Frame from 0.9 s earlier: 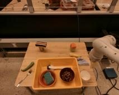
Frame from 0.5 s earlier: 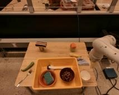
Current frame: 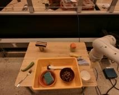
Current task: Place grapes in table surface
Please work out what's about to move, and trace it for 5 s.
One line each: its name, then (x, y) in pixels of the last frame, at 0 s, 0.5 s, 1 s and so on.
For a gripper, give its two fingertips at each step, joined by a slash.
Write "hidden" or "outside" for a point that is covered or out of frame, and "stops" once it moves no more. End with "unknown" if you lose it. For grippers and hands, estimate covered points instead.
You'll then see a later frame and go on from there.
robot's right gripper: (91, 67)/(88, 56) (91, 67)/(88, 56) (91, 67)/(88, 56) (91, 67)/(88, 56) (90, 66)/(87, 56) (79, 66)/(74, 55) (67, 70)/(61, 59) (68, 73)/(62, 62) (74, 77)/(68, 67) (72, 78)/(65, 69) (71, 79)/(64, 69)

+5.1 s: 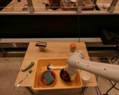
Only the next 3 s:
bunch of dark red grapes: (67, 75) (67, 76) (67, 76) (66, 74) (63, 65) (60, 56) (58, 49)
robot's right gripper: (71, 79)/(64, 69) (71, 79)/(62, 71) (68, 77)/(64, 73) (67, 72)/(67, 71) (71, 66)/(70, 65) (67, 56)/(66, 55) (58, 43)/(58, 42)

